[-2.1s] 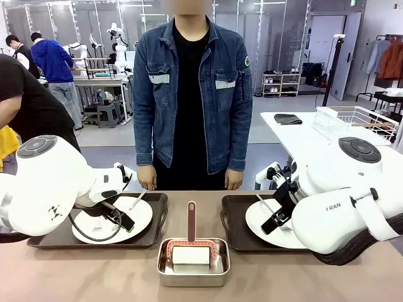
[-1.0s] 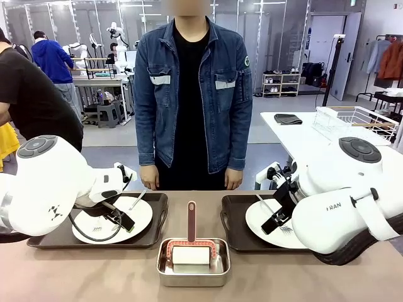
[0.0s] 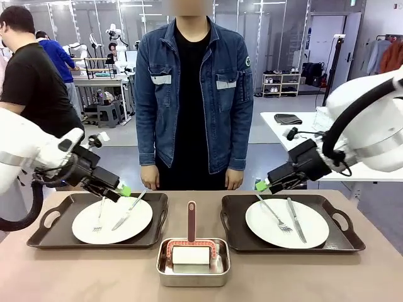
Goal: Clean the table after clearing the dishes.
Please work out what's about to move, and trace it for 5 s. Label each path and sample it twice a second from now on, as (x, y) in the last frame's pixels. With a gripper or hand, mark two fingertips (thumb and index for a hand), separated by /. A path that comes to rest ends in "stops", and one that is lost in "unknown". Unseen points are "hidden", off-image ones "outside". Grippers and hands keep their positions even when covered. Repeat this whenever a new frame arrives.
dark brown tray: (290, 224) (290, 224) (290, 224) (290, 224) (290, 224) (289, 224) (284, 213) (269, 174) (272, 146) (286, 130) (298, 134)
white plate: (287, 223) (287, 223) (287, 223) (287, 223) (287, 223) (287, 223) (283, 212) (268, 172) (271, 144) (285, 129) (297, 131)
metal fork: (275, 215) (275, 215) (275, 215) (275, 215) (275, 215) (275, 215) (270, 206) (260, 171) (267, 145) (281, 129) hidden
metal knife: (297, 221) (297, 221) (297, 221) (297, 221) (296, 221) (296, 220) (291, 209) (271, 168) (271, 141) (283, 127) hidden
hand on the left: (157, 187)/(154, 190) (157, 187)/(154, 190) (156, 188)/(153, 191) (157, 188)/(152, 191) (174, 191)/(167, 195) (207, 201)/(201, 213) (225, 199)/(220, 216) (234, 167)/(236, 186) (260, 143)/(265, 160) (289, 127)/(294, 141) (308, 134)/(309, 142)
hand on the right: (226, 187)/(229, 190) (226, 187)/(229, 190) (226, 188)/(229, 191) (227, 187)/(230, 191) (249, 187)/(254, 192) (302, 197)/(309, 204) (324, 192)/(336, 202) (281, 151)/(293, 158) (261, 127)/(273, 129) (262, 115)/(271, 116) outside
robot's left gripper: (129, 195)/(119, 198) (86, 170)/(93, 188) (27, 165)/(34, 185) outside/(2, 191) stops
robot's right gripper: (272, 192)/(259, 189) (300, 193)/(298, 174) (366, 196)/(364, 174) (399, 202)/(395, 177) (398, 203)/(394, 179) (398, 203)/(394, 179) (398, 203)/(394, 179) (398, 203)/(394, 179) (361, 196)/(352, 176) (286, 178)/(272, 167) (242, 165)/(228, 171)

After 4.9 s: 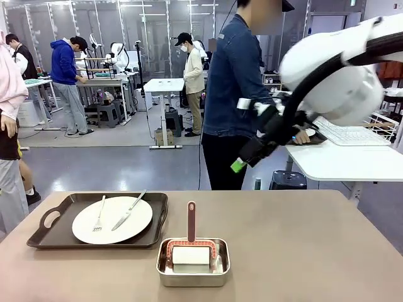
pink lint roller: (191, 242) (191, 242) (191, 242) (191, 242) (191, 242) (191, 242) (191, 243) (193, 240) (197, 215) (253, 186) (269, 201)
hand on the left: (306, 134)/(307, 142) (316, 135)/(315, 143) (304, 132)/(306, 135) (295, 133)/(299, 135) outside outside outside outside (307, 100)/(310, 99) (329, 108)/(334, 106) (311, 120)/(317, 121)
robot's right gripper: (249, 166)/(234, 169) (212, 168)/(201, 179) (196, 176)/(190, 189) (189, 198)/(186, 211) (191, 207)/(188, 219) (193, 215)/(191, 228) (193, 217)/(191, 226) (196, 218)/(195, 221) (203, 196)/(201, 198) (262, 169)/(258, 169) (287, 189)/(281, 187)

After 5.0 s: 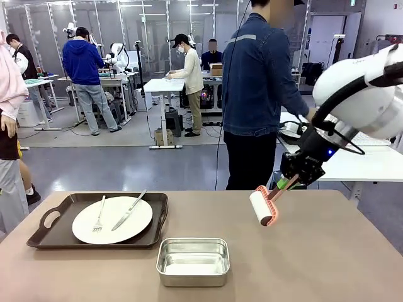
pink lint roller: (269, 201) (267, 200) (263, 202) (253, 210) (249, 217) (261, 220) (282, 218) (300, 214) (318, 210) (326, 208) (327, 207)
white plate: (300, 132) (300, 132) (300, 132) hidden hidden (300, 132) (300, 132) (300, 132) (300, 132) (303, 129) (307, 123)
dark gray cloth: hidden hidden hidden hidden hidden (292, 104) (283, 108) hidden hidden hidden hidden
hand on the left: (311, 120)/(317, 121) (307, 115)/(311, 116) (302, 109)/(306, 110) (297, 101)/(300, 104) (294, 99)/(295, 103) (295, 98)/(295, 104) outside outside (308, 138)/(315, 140) (308, 132)/(314, 135) (309, 124)/(312, 128)
robot's right gripper: (287, 189)/(281, 187) (281, 194)/(275, 191) (282, 193)/(276, 190) (269, 202)/(263, 198) (262, 211)/(256, 207) (275, 212)/(269, 209) (301, 211)/(295, 208) (326, 208)/(319, 207) (340, 205)/(332, 204) (341, 193)/(333, 192) (342, 194)/(334, 192)

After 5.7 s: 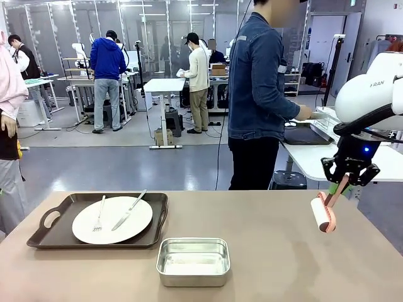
pink lint roller: (328, 206) (279, 203) (232, 204) (190, 226) (188, 230) (190, 235) (193, 241) stops
white plate: (313, 115) (315, 114) (317, 111) (318, 103) hidden hidden hidden hidden (371, 115) stops
hand on the left: (309, 111)/(309, 118) (312, 111)/(311, 118) (315, 109)/(314, 116) (323, 101)/(322, 108) outside outside outside (287, 132)/(284, 138) (250, 157)/(255, 162) (265, 155)/(270, 158) (256, 157)/(261, 159)
robot's right gripper: (342, 194)/(334, 192) (310, 170)/(303, 170) (230, 187)/(226, 191) (192, 204)/(191, 209) (190, 209)/(189, 214) (193, 217)/(192, 221) (196, 220)/(195, 227) (197, 208)/(194, 226) (199, 200)/(197, 218) stops

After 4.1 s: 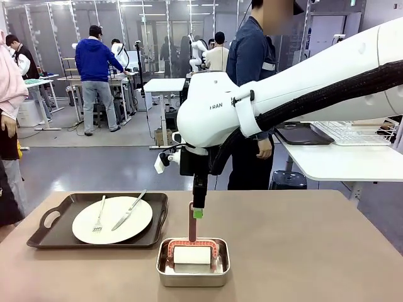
dark brown tray: (103, 221) (103, 221) (103, 221) (103, 221) (103, 221) (103, 221) (103, 221) (103, 221) (103, 221) (103, 221) (115, 216)
white plate: (112, 220) (112, 220) (112, 220) (112, 220) (112, 220) (112, 220) (112, 220) (112, 220) (112, 220) (112, 220) (123, 215)
metal fork: (100, 215) (100, 215) (100, 215) (100, 215) (100, 215) (100, 215) (100, 215) (100, 215) (100, 215) (100, 215) (112, 210)
metal knife: (128, 211) (128, 211) (128, 211) (128, 211) (128, 211) (128, 211) (128, 211) (128, 211) (128, 211) (128, 211) (138, 206)
hand on the left: (259, 155)/(263, 159) (266, 155)/(271, 157) (254, 157)/(259, 160) (225, 164)/(227, 167) (195, 170)/(195, 173) (172, 176)/(170, 180) (174, 182)/(171, 186) (164, 186)/(161, 190) (128, 184)/(123, 187) (72, 181)/(63, 184) (71, 195)/(60, 208)
hand on the right: outside outside outside outside outside (239, 178)/(240, 183) (251, 185)/(254, 190) (240, 187)/(243, 191) (216, 184)/(217, 189) (192, 184)/(191, 193) (166, 192)/(175, 213)
robot's right gripper: (200, 199)/(197, 217) (200, 200)/(197, 219) (200, 200)/(197, 219) (209, 187)/(203, 202) (257, 183)/(251, 173) (343, 198)/(350, 173) outside outside stops

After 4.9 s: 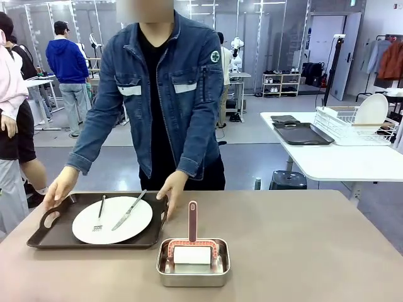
dark brown tray: (103, 221) (164, 194) (224, 168) (274, 142) (294, 130) (298, 130) (302, 131) stops
white plate: (112, 220) (169, 193) (225, 165) (273, 139) (292, 127) (295, 127) (300, 130) stops
metal fork: (100, 215) (160, 191) (220, 167) (271, 141) hidden hidden (298, 132) stops
metal knife: (128, 211) (177, 186) (225, 161) (268, 136) hidden hidden (292, 128) (292, 128) (292, 128) (292, 128) hidden
hand on the left: (57, 199)/(46, 211) (126, 178)/(118, 193) (195, 156)/(191, 175) (265, 137)/(264, 153) (301, 131)/(300, 142) (305, 134)/(305, 142) (302, 136)/(305, 143) (297, 129)/(301, 132) (293, 124)/(297, 123) (292, 128)/(298, 129) (299, 120)/(302, 122)
hand on the right: (158, 198)/(167, 220) (196, 172)/(206, 187) (235, 147)/(244, 155) (262, 124)/(272, 125) outside outside (284, 113)/(291, 113) outside outside (275, 118)/(280, 120) outside
robot's left gripper: outside/(0, 192) outside/(0, 192) (14, 165)/(17, 182) (72, 169)/(69, 184) (145, 171)/(136, 182) (201, 177)/(187, 179) (199, 193)/(186, 185) (197, 199)/(190, 188) (201, 203)/(202, 187) (193, 210)/(199, 195) (193, 210)/(199, 195)

